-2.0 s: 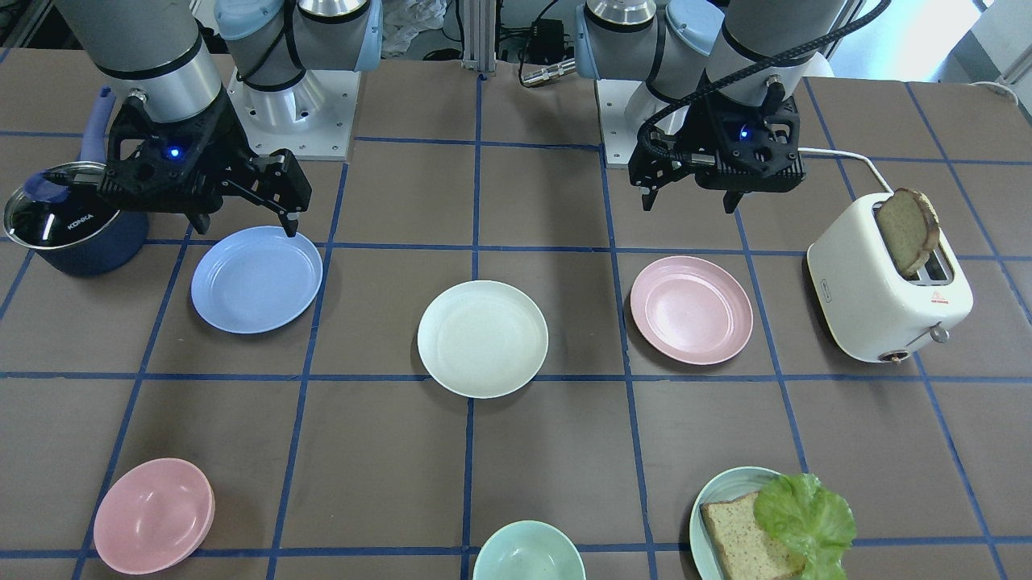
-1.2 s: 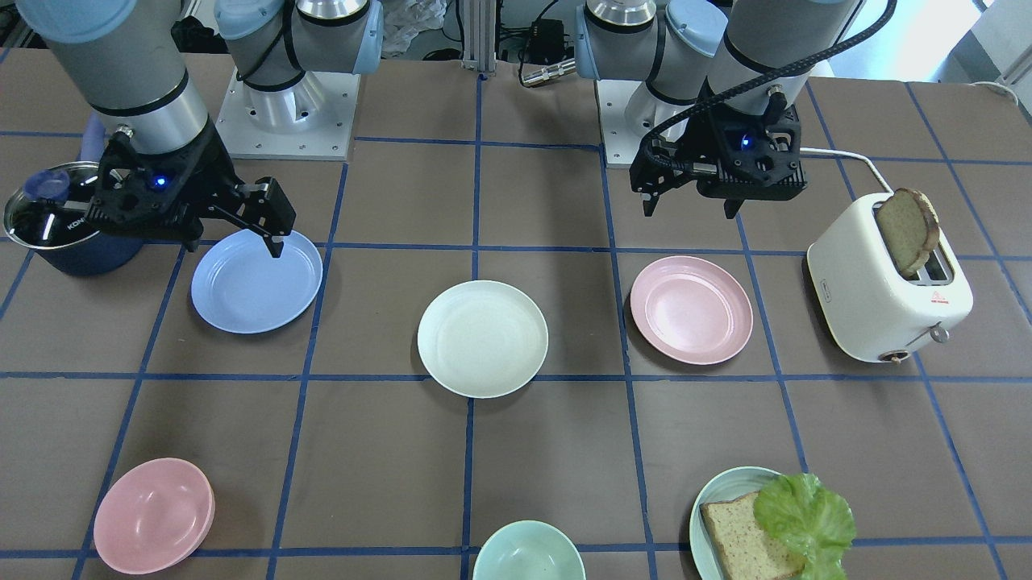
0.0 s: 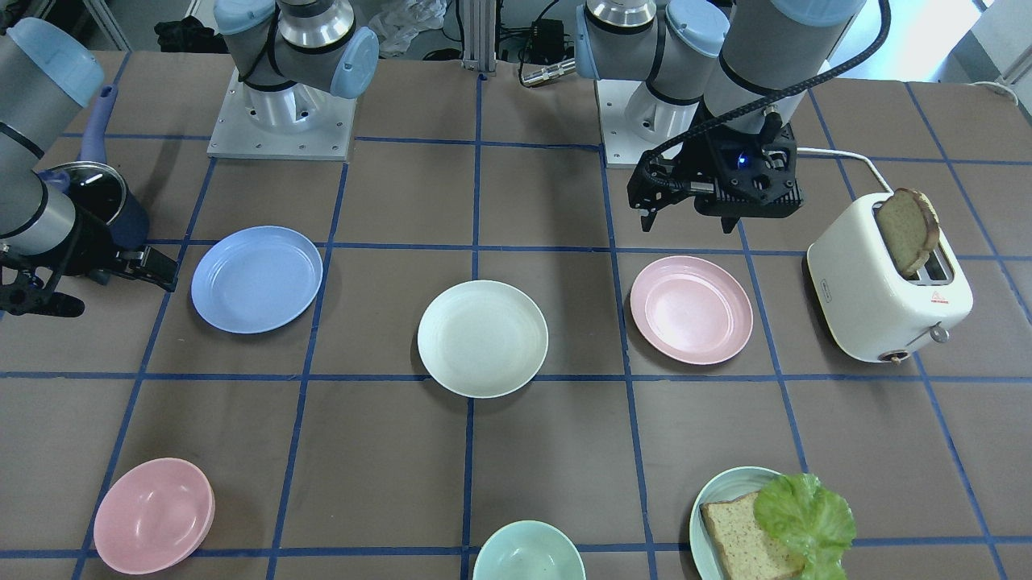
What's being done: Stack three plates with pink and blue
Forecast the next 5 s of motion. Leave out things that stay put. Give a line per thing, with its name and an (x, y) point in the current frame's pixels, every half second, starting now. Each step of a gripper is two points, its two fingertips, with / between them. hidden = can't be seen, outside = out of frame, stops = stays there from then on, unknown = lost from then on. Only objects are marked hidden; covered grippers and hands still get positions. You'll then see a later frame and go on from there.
blue plate: (256, 279) (256, 279) (256, 279) (256, 279) (256, 279) (256, 281) (253, 300) (251, 313) stops
robot's left gripper: (723, 232)/(649, 230) (716, 257)/(644, 255) (705, 288)/(636, 289) (675, 298)/(611, 300) (651, 292)/(609, 294) (652, 296)/(618, 299) (650, 295)/(621, 299) (657, 303)/(632, 307) (652, 313)/(630, 316) stops
robot's right gripper: (173, 285)/(111, 279) (178, 294)/(123, 288) (204, 296)/(155, 295) (216, 291)/(174, 290) (212, 291)/(182, 290) (209, 290)/(185, 290) (201, 289)/(196, 289) (197, 285)/(197, 285) (190, 280)/(190, 280) (176, 272)/(176, 272) (157, 270)/(156, 270)

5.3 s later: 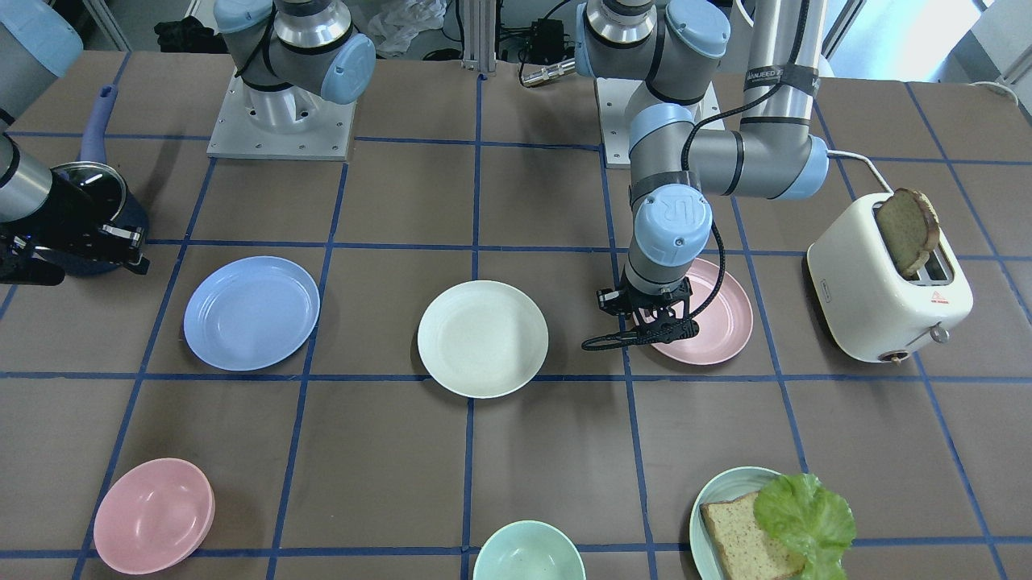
blue plate: (251, 313) (251, 313) (251, 313) (251, 313) (245, 313) (233, 315) (222, 316) (213, 317) (204, 319) stops
pink plate: (692, 309) (691, 310) (687, 314) (682, 317) (648, 325) (589, 337) (538, 345) (513, 337) (489, 329) stops
robot's left gripper: (645, 314)/(627, 317) (643, 312)/(627, 314) (636, 312)/(632, 313) (632, 316)/(630, 316) (598, 323)/(596, 323) (534, 335)/(532, 336) (468, 354)/(466, 355) (438, 344)/(435, 345) (423, 342)/(421, 343) stops
robot's right gripper: (147, 270)/(146, 270) (173, 277)/(173, 277) (200, 289)/(172, 288) (210, 293)/(177, 292) (204, 296)/(190, 295) (189, 298)/(187, 298) (162, 301)/(160, 301) (149, 303)/(147, 303) stops

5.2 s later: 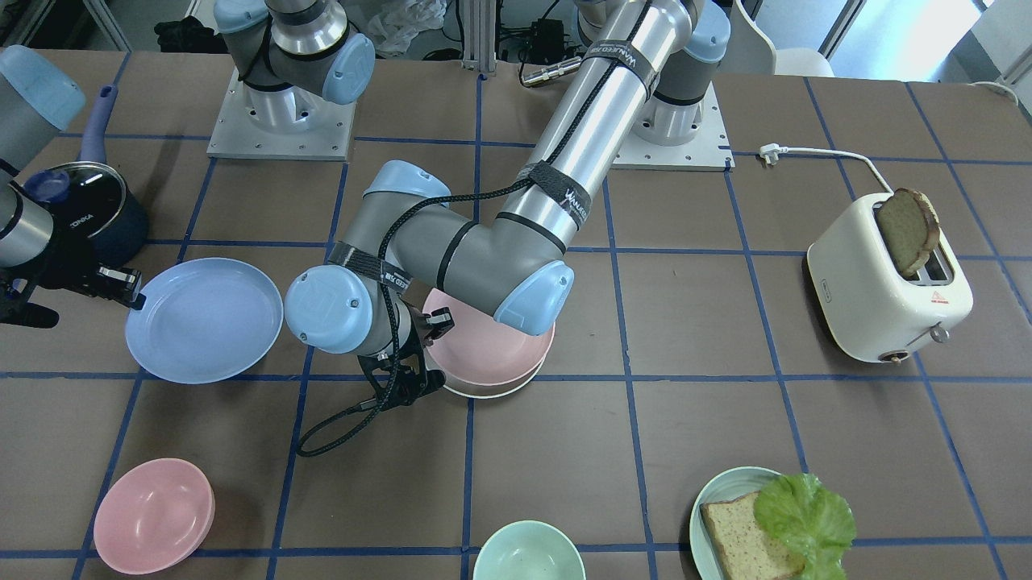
blue plate: (205, 321) (204, 322) (207, 323) (213, 323) (258, 325) (336, 328) (414, 331) (447, 333) (458, 336) (468, 338) (471, 338)
robot's left gripper: (428, 343)/(426, 344) (428, 345)/(426, 346) (430, 346)/(426, 348) (443, 340)/(404, 357) (445, 346)/(388, 369) (486, 352)/(417, 371) (560, 354)/(477, 367) (667, 353)/(579, 356) (719, 357)/(628, 346) (723, 336)/(637, 326) (723, 303)/(641, 292)
robot's right gripper: (142, 305)/(140, 304) (140, 305)/(138, 305) (141, 306)/(139, 306) (145, 306)/(143, 306) (174, 310)/(171, 309) (256, 310)/(254, 309) (349, 306)/(347, 305) (412, 307)/(410, 306) (411, 313)/(404, 310) (376, 334)/(321, 316) (306, 284)/(225, 272)

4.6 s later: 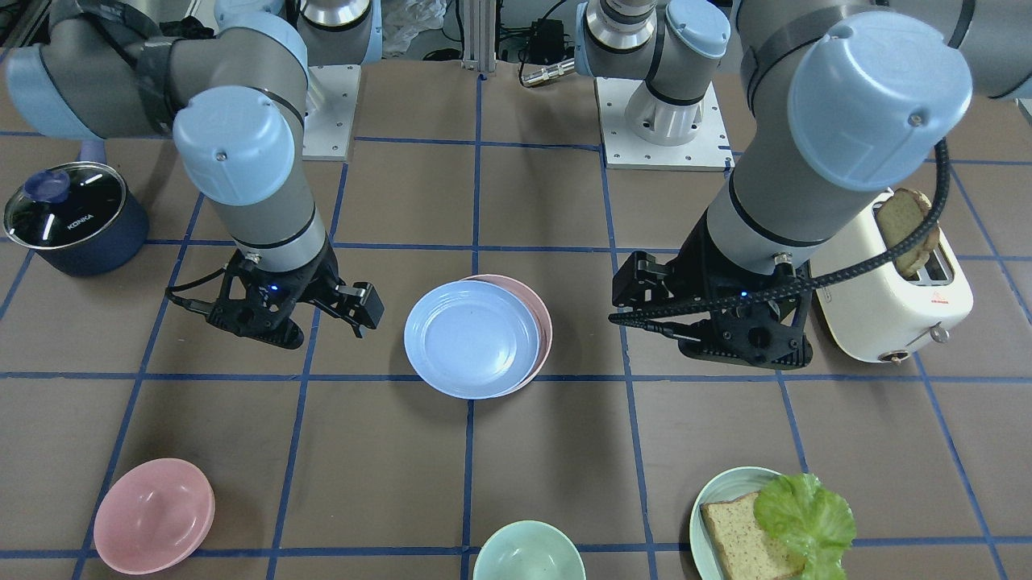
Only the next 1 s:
robot's left gripper: (722, 332)/(637, 321) (724, 293)/(641, 282) (730, 257)/(647, 245)
robot's right gripper: (363, 329)/(300, 311) (281, 270)/(197, 261) (231, 225)/(137, 226)

